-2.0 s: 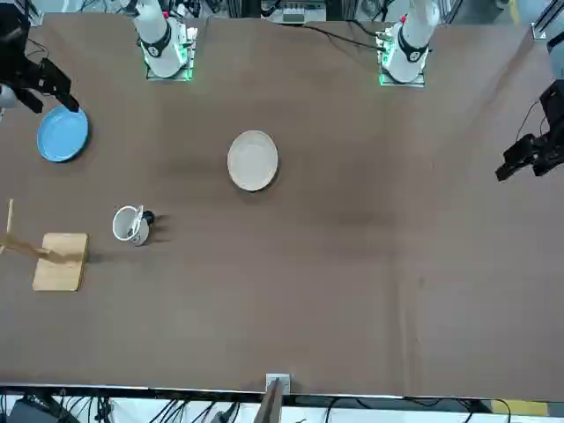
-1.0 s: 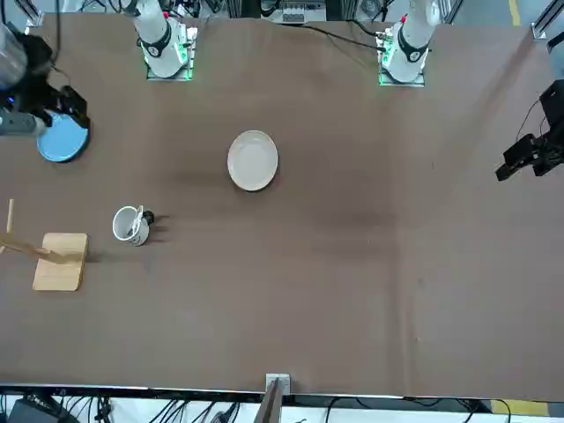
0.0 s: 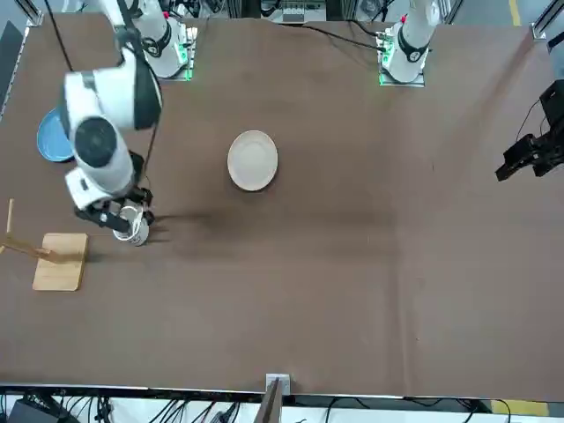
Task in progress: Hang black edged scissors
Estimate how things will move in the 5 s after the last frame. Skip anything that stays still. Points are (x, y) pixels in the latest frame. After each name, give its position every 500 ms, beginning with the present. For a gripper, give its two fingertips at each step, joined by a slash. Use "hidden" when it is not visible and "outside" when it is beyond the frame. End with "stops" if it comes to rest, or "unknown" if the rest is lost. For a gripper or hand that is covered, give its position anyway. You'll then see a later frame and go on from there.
white-handled scissors with black blades: (136, 223) hidden hidden hidden hidden hidden hidden hidden hidden hidden (44, 191)
left gripper: (120, 219)/(151, 220) (132, 221)/(161, 224) (134, 222)/(162, 226) (136, 222)/(163, 226) (137, 220)/(157, 223) (139, 219)/(146, 220) (138, 219)/(144, 220) (129, 217)/(135, 219) (99, 203)/(104, 203) (69, 189)/(74, 187) (39, 175)/(43, 172)

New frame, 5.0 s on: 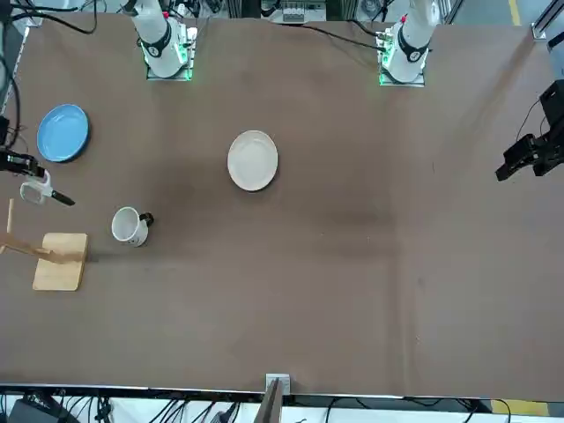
white-handled scissors with black blades: (44, 191) (34, 186) (27, 203) (23, 223) (22, 227) (20, 229) (18, 229) (15, 228) (12, 229) (11, 234) (10, 241)
left gripper: (39, 175)/(43, 172) (26, 171)/(30, 167) (18, 187)/(22, 182) (11, 208)/(15, 204) (9, 212)/(14, 208) (8, 214)/(12, 209) (5, 213)/(10, 209) (2, 211)/(6, 207) stops

